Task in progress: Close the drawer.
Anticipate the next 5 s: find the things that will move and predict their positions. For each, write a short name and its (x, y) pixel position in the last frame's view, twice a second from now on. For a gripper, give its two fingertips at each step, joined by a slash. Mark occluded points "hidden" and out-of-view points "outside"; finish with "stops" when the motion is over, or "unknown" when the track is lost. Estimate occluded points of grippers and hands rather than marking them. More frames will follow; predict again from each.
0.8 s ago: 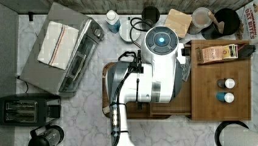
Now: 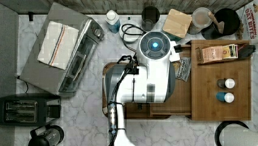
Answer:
wooden drawer with black handle: (172, 80) (172, 80) (172, 80) (172, 80) (172, 80) (173, 80) (179, 80) (191, 80) (207, 80) (210, 80) (212, 80)
gray bag of chips: (173, 66) (173, 66) (173, 66) (173, 66) (173, 66) (175, 66) (181, 66) (192, 66) hidden hidden hidden
gripper: (150, 67)/(146, 65) (136, 73)/(133, 72) (127, 82)/(124, 81) (127, 83)/(124, 84) (130, 87)/(127, 87) (137, 86)/(133, 87) (143, 80)/(140, 81) (158, 81)/(155, 81) (174, 80)/(171, 80) (179, 80)/(176, 81) (180, 80)/(176, 81)

